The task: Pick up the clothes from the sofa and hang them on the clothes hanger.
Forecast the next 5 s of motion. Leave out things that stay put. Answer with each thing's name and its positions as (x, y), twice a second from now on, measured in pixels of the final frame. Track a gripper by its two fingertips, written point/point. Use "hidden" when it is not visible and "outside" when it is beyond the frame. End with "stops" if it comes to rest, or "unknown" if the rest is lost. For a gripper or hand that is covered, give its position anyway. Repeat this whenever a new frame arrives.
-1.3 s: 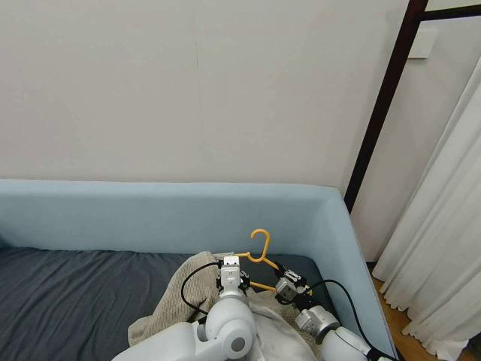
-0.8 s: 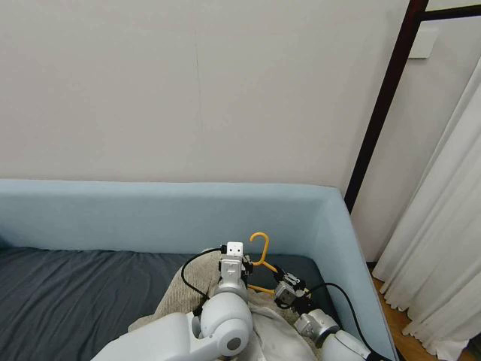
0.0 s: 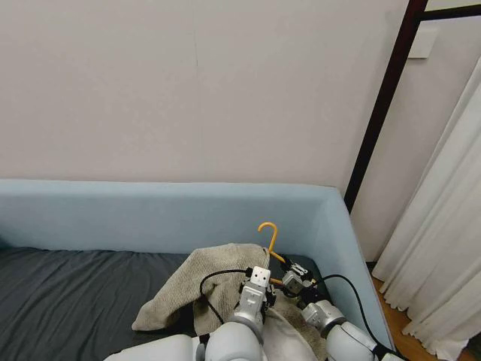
beige tweed jacket: (232, 308) (231, 307) (231, 306) (231, 305) (230, 306) (230, 308) (229, 310) (227, 312) (225, 312) (223, 320) (222, 320)
yellow plastic hanger: (265, 260) (264, 258) (264, 257) (263, 255) (263, 256) (261, 258) (257, 261) (253, 262) (241, 257) (220, 265) (213, 264)
robot's left gripper: (263, 274)/(268, 275) (241, 259)/(263, 269) (209, 207)/(235, 222) (223, 202)/(239, 222) (229, 222)/(239, 246) (238, 234)/(243, 256) (241, 252)/(242, 260) (237, 259)/(237, 262) (225, 250)/(226, 253) (205, 270)/(206, 273) (195, 267)/(196, 269)
robot's right gripper: (282, 258)/(281, 259) (285, 257)/(284, 258) (277, 256)/(275, 257) (281, 252)/(280, 253) (280, 253)/(279, 254) (279, 255)/(277, 256) (275, 256)/(274, 258) (273, 258)/(272, 259) (278, 259)/(268, 269) (305, 289)/(282, 308) (290, 300)/(269, 307)

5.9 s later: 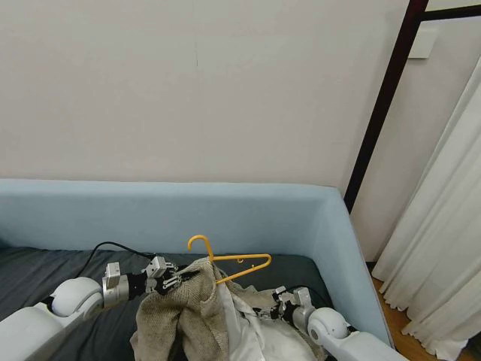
beige tweed jacket: (222, 320) (222, 320) (222, 320) (223, 315) (222, 305) (226, 301) (232, 298) (242, 286) (237, 256) (235, 247) (221, 239)
yellow plastic hanger: (213, 265) (214, 267) (213, 268) (211, 268) (203, 267) (213, 261) (229, 255) (248, 232) (242, 206) (241, 196) (237, 188)
robot's left gripper: (194, 268)/(195, 271) (195, 270)/(196, 272) (194, 270)/(195, 273) (192, 268)/(193, 271) (184, 267)/(184, 270) (190, 265)/(190, 268) (209, 257)/(210, 260) (230, 235)/(231, 238) (221, 207)/(223, 209) (220, 197)/(222, 199) (216, 185)/(217, 187)
robot's right gripper: (274, 299)/(255, 307) (274, 305)/(260, 311) (269, 305)/(266, 306) (281, 284)/(281, 284) (289, 258)/(289, 258) (281, 246)/(280, 246) (281, 238)/(281, 238) (273, 244)/(272, 244) (262, 256)/(261, 256) (266, 248)/(263, 249) (277, 244)/(259, 257)

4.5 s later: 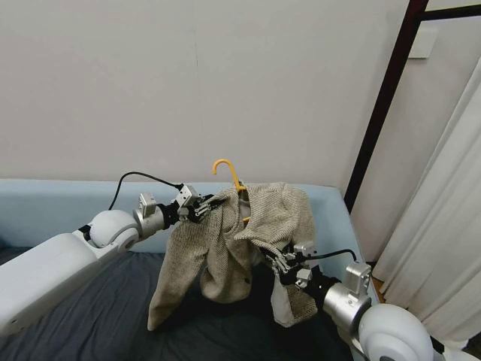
beige tweed jacket: (235, 247) (221, 239) (217, 240) (224, 245) (225, 245) (227, 245) (227, 246) (225, 247) (235, 248) (248, 257) (243, 255)
yellow plastic hanger: (241, 196) (237, 188) (244, 189) (249, 190) (250, 190) (252, 188) (250, 188) (246, 190) (254, 198) (262, 210) (257, 208)
robot's left gripper: (220, 197)/(222, 199) (216, 185)/(217, 187) (224, 185)/(226, 187) (229, 189)/(231, 191) (231, 189)/(232, 191) (233, 188)/(235, 190) (230, 187)/(232, 190) (225, 190)/(227, 192) (237, 201)/(238, 203) (237, 210)/(238, 212) (233, 213)/(234, 216)
robot's right gripper: (266, 248)/(263, 249) (277, 244)/(259, 257) (301, 229)/(273, 239) (306, 223)/(279, 224) (296, 219)/(271, 216) (298, 217)/(276, 213) (293, 214)/(285, 213) (294, 212)/(294, 212) (293, 196)/(292, 196) (306, 193)/(306, 193) (316, 194)/(316, 194)

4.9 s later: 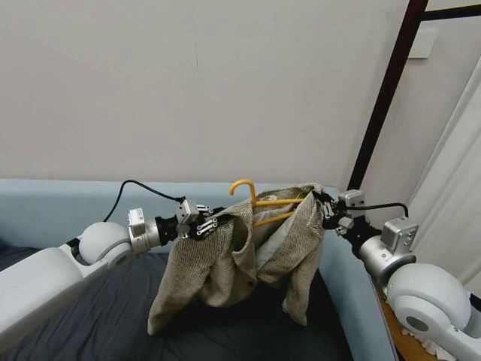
beige tweed jacket: (241, 255) (252, 253) (262, 251) (265, 246) (257, 236) (250, 226) (242, 231) (263, 250) (268, 267) (273, 266) (278, 264)
yellow plastic hanger: (254, 208) (267, 205) (281, 201) (284, 195) (274, 186) (263, 176) (262, 180) (280, 199) (293, 217) (292, 215) (291, 213)
robot's left gripper: (232, 210)/(233, 212) (241, 216)/(242, 219) (267, 209)/(268, 212) (264, 189)/(265, 191) (258, 182)/(259, 184) (242, 174)/(244, 176) (242, 178)/(243, 181) (256, 195)/(257, 197) (267, 212)/(268, 214) (270, 219)/(271, 222) (265, 217)/(266, 220)
robot's right gripper: (315, 192)/(315, 192) (309, 199)/(309, 199) (299, 212)/(298, 213) (283, 232)/(283, 232) (285, 227)/(277, 232) (309, 216)/(282, 231) (342, 180)/(317, 203) (357, 194)/(343, 221) (351, 206)/(338, 230) (333, 226)/(329, 236) (328, 230)/(326, 233)

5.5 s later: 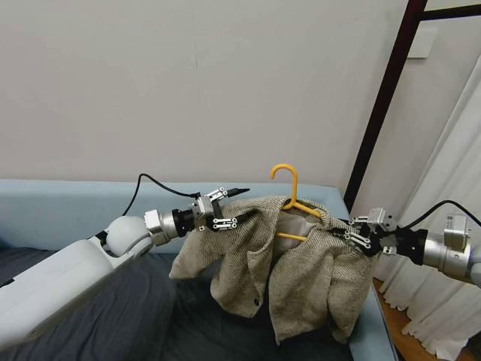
beige tweed jacket: (283, 263) (298, 249) (305, 242) (295, 247) (302, 245) (303, 246) (303, 247) (305, 248) (309, 245) (314, 242) (328, 237)
yellow plastic hanger: (290, 211) (299, 193) (302, 181) (296, 180) (295, 183) (298, 182) (301, 182) (305, 181) (313, 178) (321, 175) (341, 168)
robot's left gripper: (247, 193)/(255, 213) (217, 173)/(235, 202) (225, 195)/(250, 214) (244, 209)/(268, 224) (255, 211)/(268, 219) (267, 215)/(269, 216) (274, 226)/(275, 227) (233, 221)/(248, 229) (181, 256)/(212, 262) (140, 302)/(177, 299) (119, 309)/(158, 305)
robot's right gripper: (326, 223)/(325, 226) (331, 209)/(329, 212) (333, 202)/(331, 204) (327, 203)/(324, 204) (325, 205)/(322, 207) (327, 206)/(324, 208) (332, 206)/(330, 207) (332, 204)/(330, 206) (334, 206)/(331, 207) (339, 202)/(335, 203) (353, 201)/(350, 202)

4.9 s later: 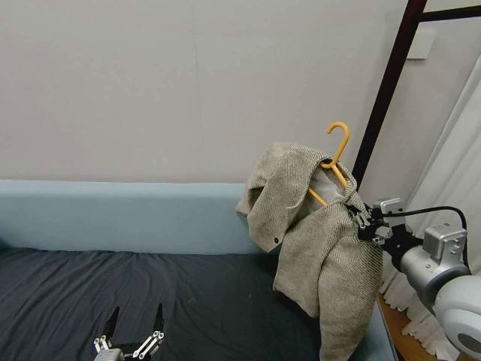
beige tweed jacket: (317, 239) (373, 226) (429, 213) (458, 214) (427, 186) (426, 145) (431, 139) (421, 142) (408, 145) (405, 147) (410, 147)
yellow plastic hanger: (328, 173) (395, 150) (462, 128) hidden (452, 99) (460, 58) (460, 44) (451, 44) (440, 45) (433, 47) (431, 49)
robot's right gripper: (352, 201)/(349, 202) (395, 190)/(391, 190) outside outside (474, 139)/(470, 140) (479, 78)/(476, 80) outside (468, 66)/(463, 68) (447, 71)/(442, 72) (439, 71)/(435, 72) (440, 68)/(430, 70)

